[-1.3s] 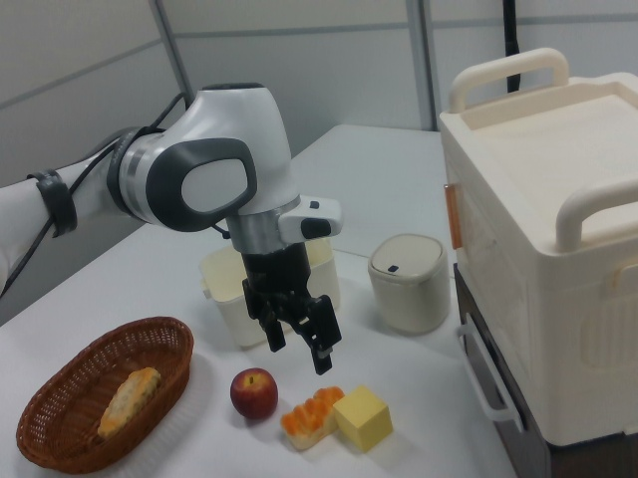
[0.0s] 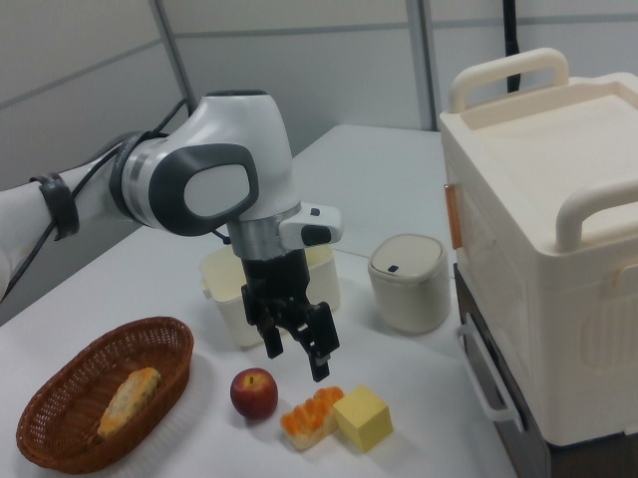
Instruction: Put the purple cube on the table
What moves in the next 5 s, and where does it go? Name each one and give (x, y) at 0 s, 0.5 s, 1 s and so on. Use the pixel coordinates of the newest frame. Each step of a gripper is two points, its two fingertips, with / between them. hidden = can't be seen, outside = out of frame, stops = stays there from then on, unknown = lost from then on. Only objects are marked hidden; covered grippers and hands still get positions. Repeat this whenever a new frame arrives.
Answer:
gripper: (321, 378)/(279, 358) (321, 378)/(279, 357) (321, 378)/(279, 357) (325, 379)/(283, 358) (367, 396)/(321, 370) (387, 409)/(339, 383) (416, 433)/(368, 401) outside outside outside outside

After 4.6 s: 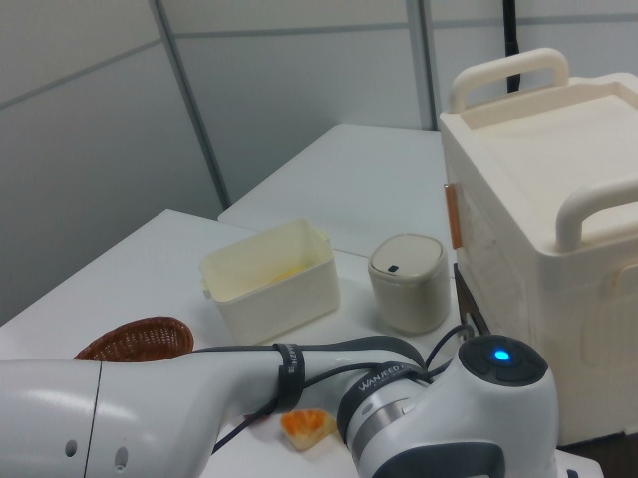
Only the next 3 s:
purple cube: hidden hidden hidden (433, 450) (435, 428) (437, 406) (438, 392)
gripper: outside outside outside (436, 436)/(394, 412) (375, 376)/(330, 355) (302, 323)/(256, 308) unknown

